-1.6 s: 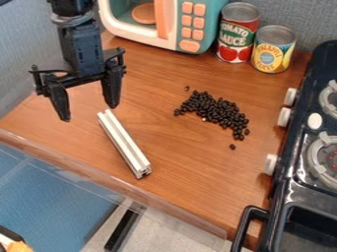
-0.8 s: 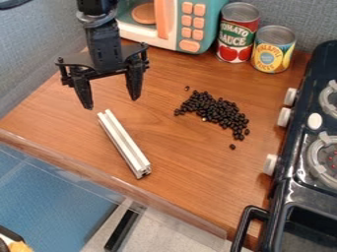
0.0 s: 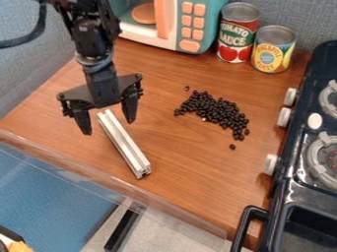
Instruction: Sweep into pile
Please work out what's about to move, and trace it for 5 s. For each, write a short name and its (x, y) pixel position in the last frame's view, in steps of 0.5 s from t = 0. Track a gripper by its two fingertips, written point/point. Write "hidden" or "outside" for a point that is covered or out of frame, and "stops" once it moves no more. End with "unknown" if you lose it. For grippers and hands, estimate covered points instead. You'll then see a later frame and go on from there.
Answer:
silver aluminum bar: (124, 144) (124, 144) (124, 144) (136, 136) (156, 123) (181, 109) (227, 94) (235, 102) (240, 105) (246, 112) (252, 119)
black robot gripper: (88, 134)/(131, 123) (91, 140)/(131, 128) (93, 146)/(131, 134) (109, 137)/(142, 127) (133, 120)/(159, 112) (163, 103)/(183, 98) (212, 87)/(233, 87) (224, 93)/(245, 97) (231, 96)/(252, 102) (237, 103)/(257, 108) (243, 110)/(263, 115)

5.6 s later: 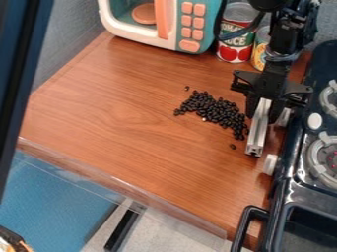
silver aluminum bar: (259, 127) (259, 128) (260, 128) (253, 126) (242, 122) (232, 118) (233, 114) (244, 107) (254, 115) (252, 122) (250, 129)
pile of black beans: (215, 112) (215, 112) (215, 112) (213, 111) (210, 111) (207, 110) stops
black robot gripper: (251, 118)/(270, 124) (251, 118)/(271, 124) (252, 118)/(271, 125) (246, 116)/(265, 122) (236, 112)/(255, 117) (226, 108)/(244, 113) (225, 106)/(245, 110) (235, 99)/(256, 103) (245, 106)/(265, 110) (243, 112)/(263, 116) (241, 118)/(261, 122)

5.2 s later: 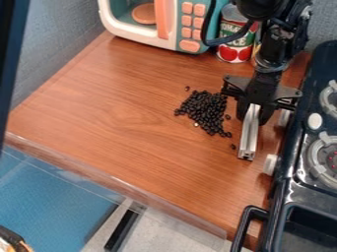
silver aluminum bar: (250, 132) (245, 130) (236, 127) (222, 121) (213, 116) (200, 110) (181, 110) (162, 109) stops
pile of black beans: (205, 110) (205, 110) (205, 110) (199, 109) (191, 108) (179, 107) (162, 107) (145, 107) (138, 108) (133, 108) (128, 108)
black robot gripper: (241, 120)/(261, 125) (237, 119)/(257, 124) (229, 117)/(249, 122) (214, 111)/(233, 115) (204, 107)/(224, 109) (190, 102)/(210, 104) (171, 102)/(191, 103) (153, 101)/(173, 102) (149, 101)/(169, 102) stops

